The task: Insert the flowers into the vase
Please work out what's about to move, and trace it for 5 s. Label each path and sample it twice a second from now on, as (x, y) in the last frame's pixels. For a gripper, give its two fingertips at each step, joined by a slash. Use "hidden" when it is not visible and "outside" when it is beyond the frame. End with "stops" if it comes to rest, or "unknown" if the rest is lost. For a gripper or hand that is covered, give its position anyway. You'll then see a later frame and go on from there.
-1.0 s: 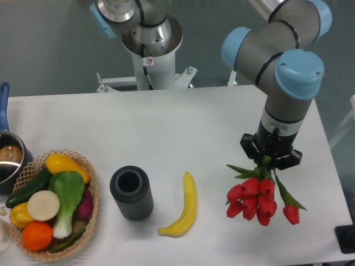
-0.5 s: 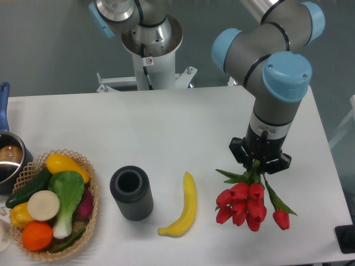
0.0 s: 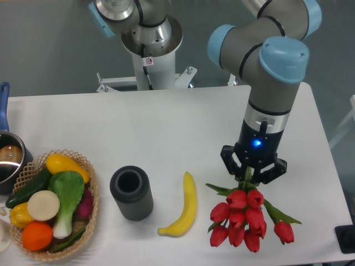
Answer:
bouquet of red tulips: (245, 206) (219, 215) (175, 190) (141, 173) (123, 175) (113, 180) (107, 190) (104, 189) (116, 177) stops
gripper: (246, 189)/(246, 189) (215, 204)/(215, 204) (172, 183)/(172, 183) (124, 169)/(122, 167) (118, 174)/(116, 172) (118, 181)/(116, 178) (114, 191)/(109, 186) (116, 191)/(106, 177) (134, 183)/(110, 155) (152, 174)/(126, 150) (215, 164)/(184, 150)

